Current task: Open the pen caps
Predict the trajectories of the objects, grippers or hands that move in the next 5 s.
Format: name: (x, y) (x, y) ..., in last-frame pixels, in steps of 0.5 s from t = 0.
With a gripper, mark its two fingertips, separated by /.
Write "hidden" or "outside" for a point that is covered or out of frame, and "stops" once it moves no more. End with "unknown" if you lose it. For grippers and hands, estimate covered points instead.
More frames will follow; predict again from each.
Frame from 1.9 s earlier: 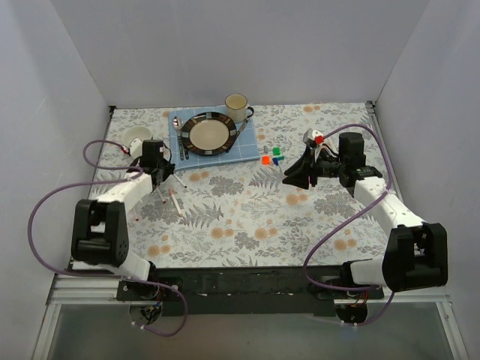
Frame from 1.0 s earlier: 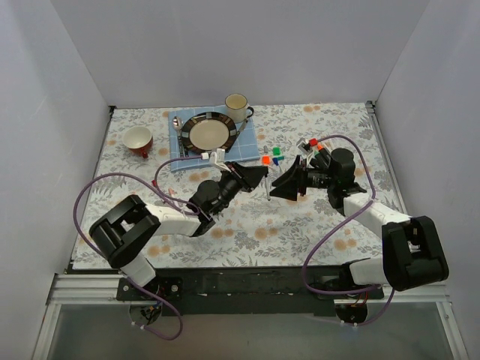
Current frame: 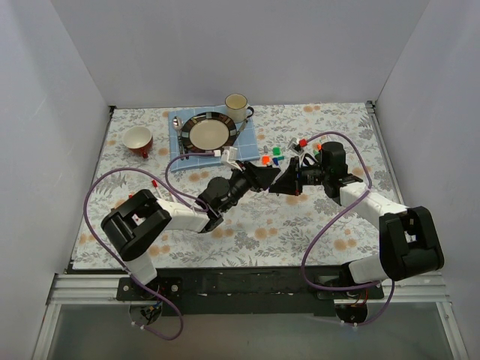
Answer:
white pen with black tip: (275, 184) (275, 185) (275, 185) (271, 185) (285, 175) (305, 167) (306, 166) (309, 164) stops
robot's left gripper: (272, 167)/(279, 168) (272, 163)/(278, 164) (277, 167)/(279, 167) (259, 107)/(262, 107) (241, 113)/(243, 113) (273, 175)/(276, 175) (264, 165)/(271, 165) (245, 156)/(269, 160) (184, 168)/(212, 171) (180, 182)/(208, 185) (180, 182)/(208, 184)
robot's right gripper: (269, 188)/(269, 188) (270, 189)/(270, 189) (270, 190)/(270, 190) (269, 181)/(269, 181) (287, 176)/(287, 176) (304, 171)/(304, 171) (306, 172)/(306, 172) (313, 171)/(313, 171) (317, 157)/(317, 157) (317, 166)/(318, 165) (314, 165)/(319, 162)

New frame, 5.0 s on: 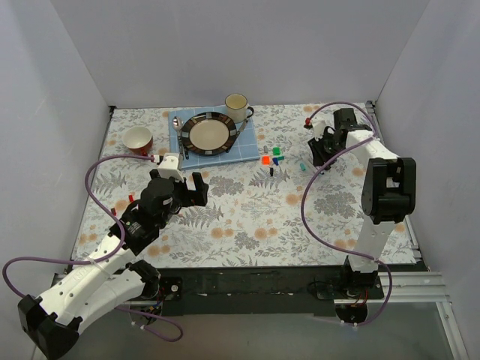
teal pen cap: (302, 166) hidden hidden hidden hidden hidden (274, 170) stops
white pen with peach tip: (176, 204) (176, 204) (176, 204) (176, 204) (176, 204) (176, 204) (176, 204) (176, 204) (176, 204) (176, 204) (189, 202)
robot's left gripper: (180, 182)/(208, 184) (179, 182)/(207, 184) (179, 182)/(207, 184) (179, 182)/(207, 184) (179, 182)/(207, 184) (180, 182)/(208, 184) (183, 192)/(207, 186) (174, 194)/(185, 185) (167, 193)/(174, 189) (167, 193)/(174, 189) (175, 190)/(177, 189)
robot's right gripper: (313, 165)/(318, 161) (299, 171)/(302, 169) (302, 170)/(306, 167) (302, 167)/(306, 164) (302, 167)/(302, 166) (274, 171)/(275, 169) (279, 162)/(283, 157) (275, 177)/(278, 171) stops

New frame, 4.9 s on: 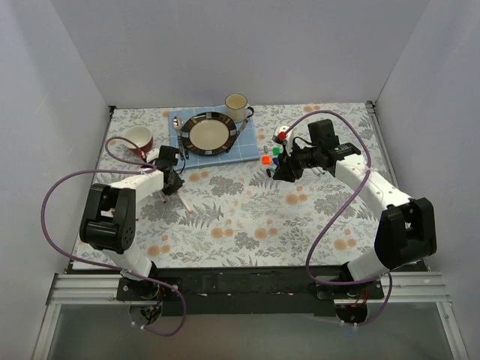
white pen with peach tip: (184, 202) (221, 200) (251, 198) (259, 194) (259, 194) (259, 194) (258, 194) (253, 195) (275, 179) (299, 169) (307, 169)
peach pen cap: (176, 192) (216, 188) (247, 184) (254, 180) hidden hidden hidden hidden hidden (261, 178) (265, 176)
robot's left gripper: (174, 190)/(176, 189) (217, 183)/(218, 182) (248, 177)/(250, 176) (251, 174)/(253, 172) (253, 174)/(258, 172) (254, 176)/(259, 174) (256, 176)/(257, 176) (216, 94)/(218, 93) (230, 131)/(232, 130) (260, 180)/(262, 180) (257, 175)/(268, 172)
robot's right gripper: (272, 177)/(275, 171) (256, 202)/(257, 192) (249, 199)/(254, 193) (252, 195)/(252, 195) (251, 197)/(251, 197) (252, 198)/(252, 198) (252, 199)/(253, 198) (247, 196)/(248, 195) (279, 171)/(279, 170) (299, 170)/(300, 169) (305, 173)/(306, 173)

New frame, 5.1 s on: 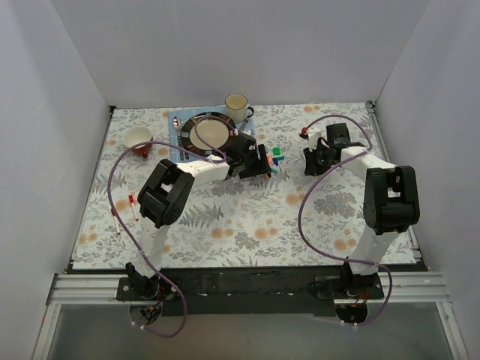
white pen with red tip: hidden (160, 193) hidden (160, 193) (160, 193) (160, 193) (177, 190) (238, 191) (260, 191) (262, 191) (265, 192)
red pen cap: hidden hidden hidden hidden (154, 183) (154, 184) (172, 180) (234, 175) (255, 176) (259, 177) (262, 178)
robot's left gripper: (255, 173)/(269, 170) (216, 136)/(241, 133) (175, 189)/(196, 178) (155, 186)/(167, 176) (149, 186)/(157, 181) (148, 187)/(152, 184) (166, 171)/(168, 169) (242, 181)/(243, 181) (255, 175)/(257, 174) (256, 173)/(262, 172) (261, 176)/(265, 175)
robot's right gripper: (307, 172)/(308, 172) (305, 173)/(310, 169) (303, 165)/(308, 160) (280, 175)/(282, 170) (277, 177)/(279, 172) (276, 177)/(279, 172) (270, 187)/(271, 180) (259, 202)/(259, 191) (256, 188)/(258, 186) (258, 189)/(258, 189) (259, 193)/(259, 193)

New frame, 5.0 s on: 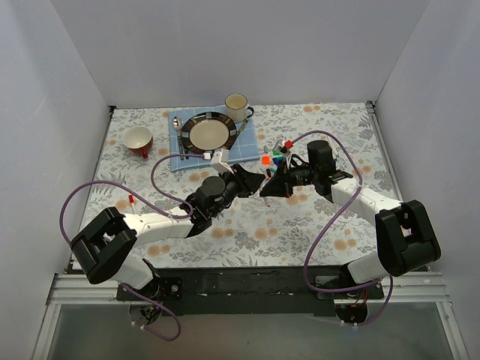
white pen with red tip: (265, 192) (266, 192) (268, 191) (268, 190) (262, 194) (281, 185) (309, 174) (315, 175) stops
robot's left gripper: (260, 176)/(265, 175) (263, 176)/(266, 176) (265, 178)/(267, 178) (266, 174)/(268, 174) (209, 103)/(211, 102) (238, 159)/(241, 158) (255, 187)/(257, 187) (259, 182)/(267, 179) (237, 172)/(258, 169) (149, 182)/(170, 167) (130, 198)/(152, 184)
robot's right gripper: (259, 193)/(259, 193) (261, 192)/(261, 192) (262, 191)/(263, 190) (262, 191)/(262, 191) (254, 193)/(254, 193) (285, 170)/(285, 170) (307, 178)/(309, 176) (310, 173)/(318, 167) (296, 169)/(303, 162) (282, 175)/(286, 166) (269, 185)/(272, 175)

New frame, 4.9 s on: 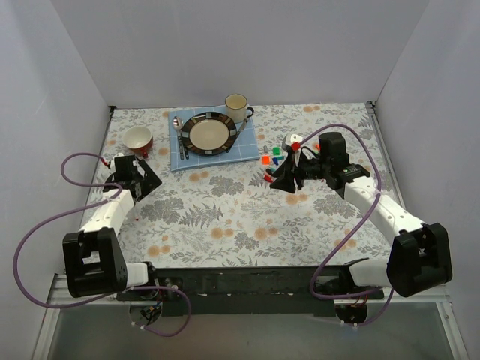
white pen with red tip: (134, 210) (134, 210) (136, 209) (144, 206) (191, 208) (235, 209) (258, 203) (260, 197) (263, 197) (263, 197) (260, 194)
red pen cap: hidden (131, 199) (132, 198) (139, 196) (187, 194) (231, 195) (253, 190) (252, 184) hidden hidden hidden
robot's left gripper: (135, 200)/(155, 184) (129, 198)/(145, 190) (128, 199)/(138, 193) (135, 194)/(138, 193) (178, 186)/(180, 184) (234, 194)/(236, 193) (251, 182)/(253, 181) (256, 185)/(263, 182) (255, 184)/(263, 181) (258, 186)/(264, 184) (254, 176)/(256, 176)
robot's right gripper: (269, 185)/(272, 175) (269, 185)/(271, 176) (269, 185)/(271, 176) (269, 185)/(272, 176) (268, 203)/(267, 186) (257, 215)/(255, 204) (253, 205)/(255, 200) (253, 199)/(253, 199) (256, 201)/(256, 201) (257, 203)/(257, 203) (255, 196)/(255, 196)

